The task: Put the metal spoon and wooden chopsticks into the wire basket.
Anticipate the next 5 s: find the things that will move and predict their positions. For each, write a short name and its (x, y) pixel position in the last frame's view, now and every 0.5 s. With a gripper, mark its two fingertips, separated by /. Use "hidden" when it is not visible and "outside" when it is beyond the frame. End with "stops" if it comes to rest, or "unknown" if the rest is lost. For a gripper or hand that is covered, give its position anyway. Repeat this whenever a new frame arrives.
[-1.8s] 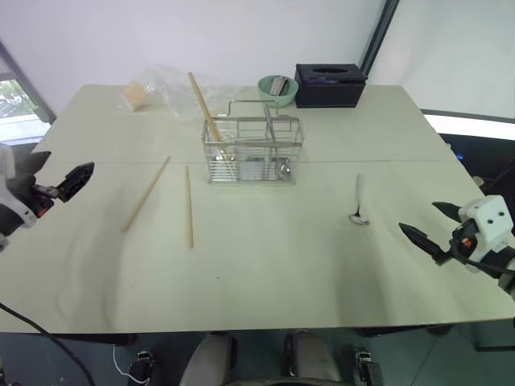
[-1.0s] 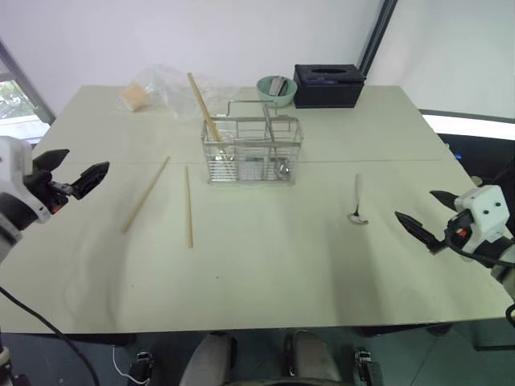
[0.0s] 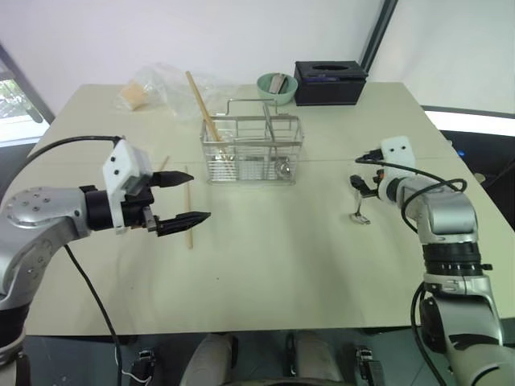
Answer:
metal spoon: (358, 202) (356, 201) (354, 198) (349, 83) (292, 64) (262, 87) (260, 118) (258, 142) (264, 142) (270, 142) (272, 142)
wooden chopstick: (146, 195) (144, 195) (141, 196) (138, 197) (136, 197) (134, 197) (133, 198) (132, 199) (137, 196) (142, 194) (143, 192)
wooden chopstick: (189, 207) (187, 207) (184, 207) (180, 208) (179, 208) (178, 209) (177, 209) (175, 210) (181, 208) (186, 207) (187, 207)
left gripper: (212, 214)/(195, 178) (214, 213)/(197, 175) (215, 207)/(198, 170) (216, 194)/(195, 158) (209, 181)/(183, 147) (199, 168)/(170, 136) (189, 154)/(157, 126) (159, 133)/(123, 114) (157, 162)/(132, 150) (154, 190)/(141, 186) (148, 193)/(141, 193)
right gripper: (352, 178)/(375, 162) (344, 193)/(370, 187) (349, 194)/(359, 193) (346, 84)/(351, 83) (288, 65)/(293, 64) (269, 52)/(282, 51) (285, 24)/(312, 23) (307, 27)/(344, 9) (305, 113)/(332, 86) (302, 198)/(319, 162) (302, 215)/(318, 178)

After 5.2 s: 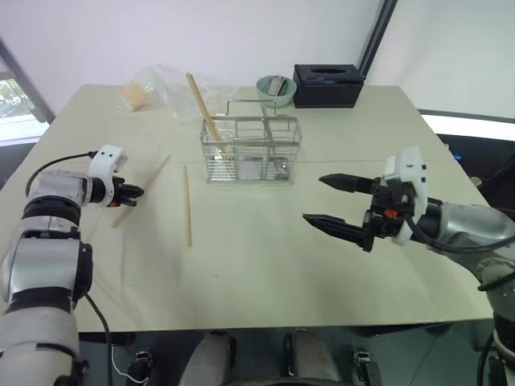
wooden chopstick: (142, 191) (97, 59) (165, 62) (216, 72) (233, 121) (235, 131) stops
left gripper: (144, 191)/(140, 192) (103, 68)/(98, 70) (168, 62)/(164, 64) (221, 69)/(212, 69) (242, 86)/(214, 85) (229, 107)/(198, 104) (214, 148)/(187, 146) (200, 188)/(176, 187) (186, 187)/(168, 187) (166, 174)/(154, 174) (135, 154)/(129, 154)
right gripper: (303, 216)/(319, 179) (307, 211)/(323, 176) (312, 205)/(332, 174) (318, 198)/(340, 171) (320, 196)/(344, 169) (318, 195)/(341, 167) (314, 197)/(336, 170) (311, 198)/(332, 172) (308, 198)/(331, 171) (309, 198)/(330, 170) (310, 195)/(330, 167)

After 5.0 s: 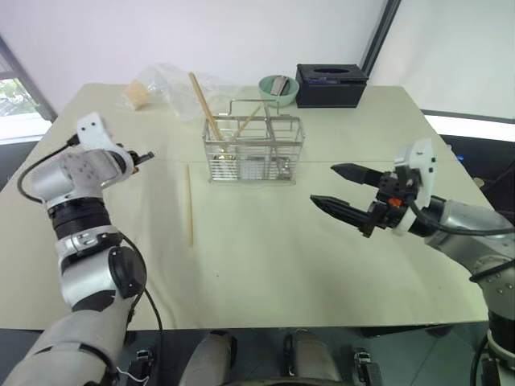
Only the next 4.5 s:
wooden chopstick: (189, 207) (189, 207) (189, 207) (181, 193) (167, 127) (200, 48) (226, 68) (233, 104) (228, 110) (223, 109)
left gripper: (135, 154)/(129, 154) (179, 153)/(151, 148) (201, 187)/(179, 187) (184, 173)/(179, 173) (160, 102)/(156, 103) (182, 0)/(177, 0) (224, 38)/(219, 38) (245, 72)/(223, 69) (210, 97)/(177, 80) (154, 132)/(124, 98)
right gripper: (310, 195)/(330, 167) (307, 195)/(327, 168) (309, 202)/(331, 175) (309, 201)/(333, 175) (308, 199)/(332, 173) (310, 202)/(333, 176) (315, 199)/(341, 176) (318, 197)/(344, 175) (335, 182)/(361, 156) (358, 162)/(385, 134)

